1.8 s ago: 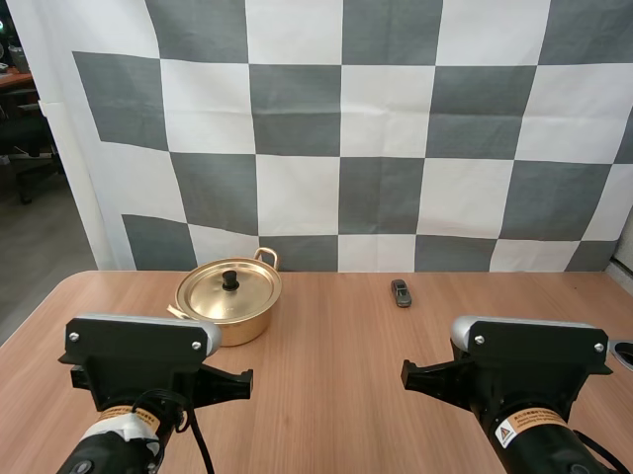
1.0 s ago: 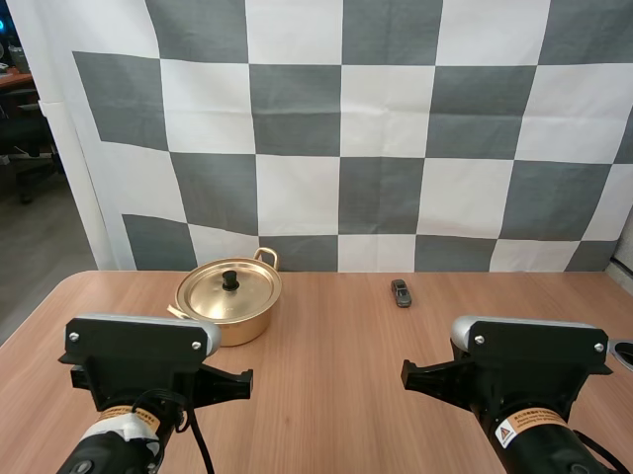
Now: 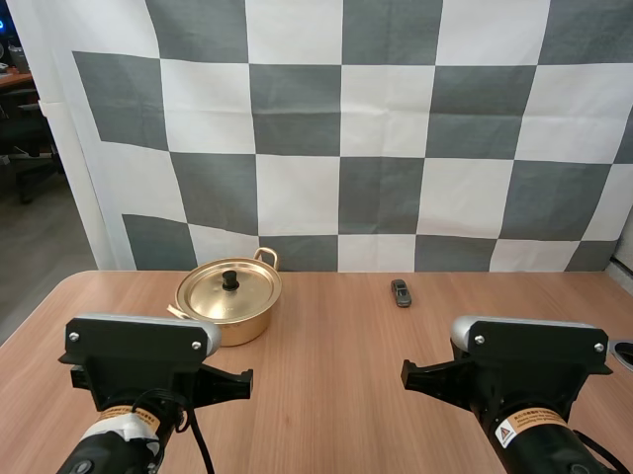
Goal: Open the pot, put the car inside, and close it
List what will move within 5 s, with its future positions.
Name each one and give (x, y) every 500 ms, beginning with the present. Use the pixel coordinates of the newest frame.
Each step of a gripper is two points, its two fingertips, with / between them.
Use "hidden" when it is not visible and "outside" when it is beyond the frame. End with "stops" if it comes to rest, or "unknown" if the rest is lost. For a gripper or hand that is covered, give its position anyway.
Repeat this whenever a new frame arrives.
robot's left gripper: (191, 336)/(191, 336) (192, 336)/(192, 336) (192, 336)/(192, 336) (191, 336)/(191, 336) (172, 302)/(172, 302) (134, 193)/(134, 193) (154, 149)/(154, 149) (154, 134)/(154, 134) (200, 130)/(200, 130) (219, 213)/(219, 213) (207, 211)/(231, 215)
robot's right gripper: (461, 338)/(461, 338) (456, 337)/(456, 337) (455, 333)/(455, 334) (462, 333)/(462, 333) (481, 314)/(481, 314) (480, 210)/(480, 210) (525, 139)/(526, 139) (468, 138)/(468, 138) (440, 149)/(441, 149) stops

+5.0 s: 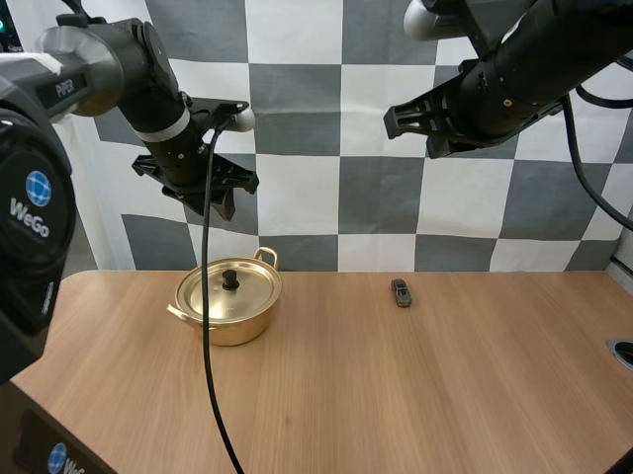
robot's left gripper: (207, 211)/(231, 215) (212, 210)/(255, 218) (210, 257)/(251, 264) (215, 269)/(253, 276) (215, 268)/(253, 276) (217, 277)/(254, 284) (216, 267)/(253, 276) (218, 273)/(254, 281) (218, 274)/(254, 282) (219, 286)/(255, 294) (228, 290)/(245, 292)

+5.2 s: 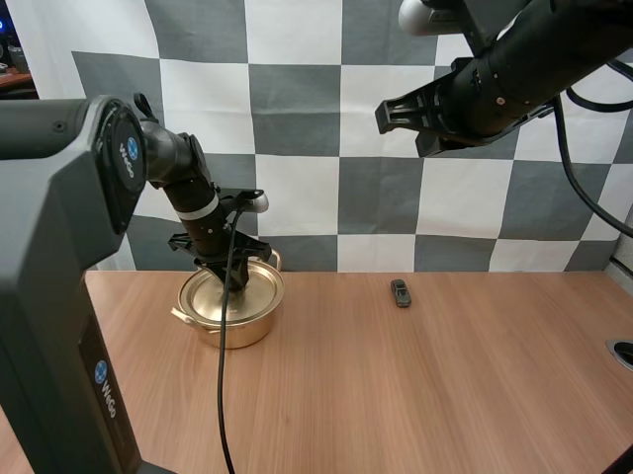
gold pot lid with black knob: (231, 291) (228, 243) (213, 128) (176, 25) (148, 0) (148, 5) (158, 14) (156, 13) (154, 13) stops
robot's left gripper: (227, 290)/(244, 292) (226, 279)/(242, 282) (216, 98)/(234, 102) outside outside outside outside outside stops
robot's right gripper: (425, 146)/(425, 146) (425, 146)/(425, 146) (417, 144)/(417, 144) (437, 181)/(437, 181) (418, 222)/(418, 222) (421, 260)/(457, 245) (399, 253)/(437, 240) (367, 275)/(403, 270) (391, 272)/(427, 268) (390, 270)/(426, 265) (386, 295)/(421, 292)

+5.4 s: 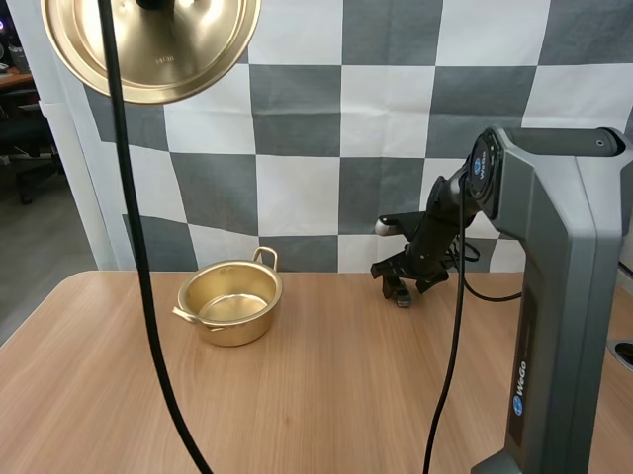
gold pot lid with black knob: (150, 12) (151, 13) (135, 3) (72, 0) (34, 0) (17, 0) (0, 0) stops
dark grey toy car: (401, 293) (406, 293) (381, 258) (352, 195) (296, 193) (262, 226) (251, 251) (224, 283) (228, 304) stops
robot's right gripper: (387, 298)/(421, 294) (394, 304)/(410, 303) (383, 296)/(399, 296) (351, 158)/(367, 157) (275, 198)/(290, 195) (253, 226)/(268, 223) (245, 251)/(259, 248) (211, 285)/(225, 281) (217, 302)/(230, 298) (218, 300)/(230, 295) (218, 306)/(230, 301)

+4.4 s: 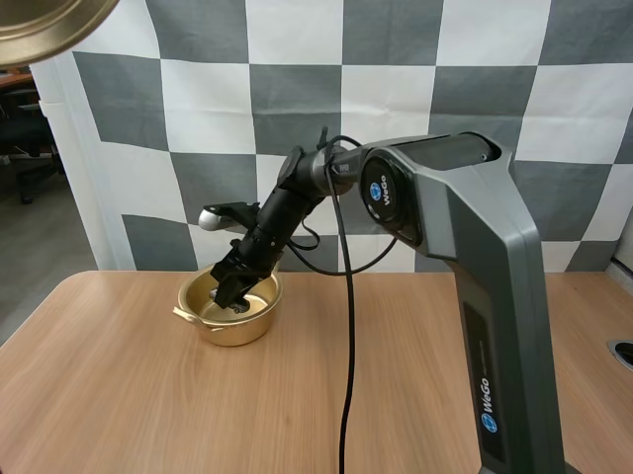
gold pot lid with black knob: (0, 0) (0, 0) (0, 0) (0, 0) (0, 0) (10, 5) (46, 32) (144, 126) (197, 206) (220, 261) (226, 278)
robot's left gripper: outside outside outside outside outside outside outside (145, 93)/(170, 105) (194, 189)/(211, 195) (222, 254)/(237, 258) (225, 264)/(238, 268)
robot's right gripper: (219, 303)/(232, 297) (216, 302)/(229, 297) (218, 306)/(230, 301) (203, 289)/(231, 282) (198, 273)/(228, 266) (210, 270)/(239, 259) (257, 157)/(290, 143) outside outside outside outside

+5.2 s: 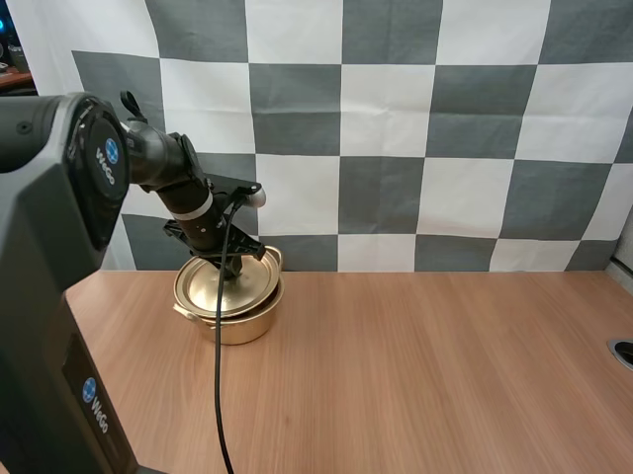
robot's left gripper: (225, 266)/(239, 270) (226, 267)/(239, 272) (228, 268)/(241, 273) (231, 267)/(244, 271) (223, 268)/(249, 277) (214, 261)/(248, 275) (210, 259)/(242, 276) (200, 191)/(204, 192) (137, 1)/(137, 1) outside outside
robot's right gripper: outside outside outside outside outside outside outside outside outside outside (538, 89)/(538, 89)

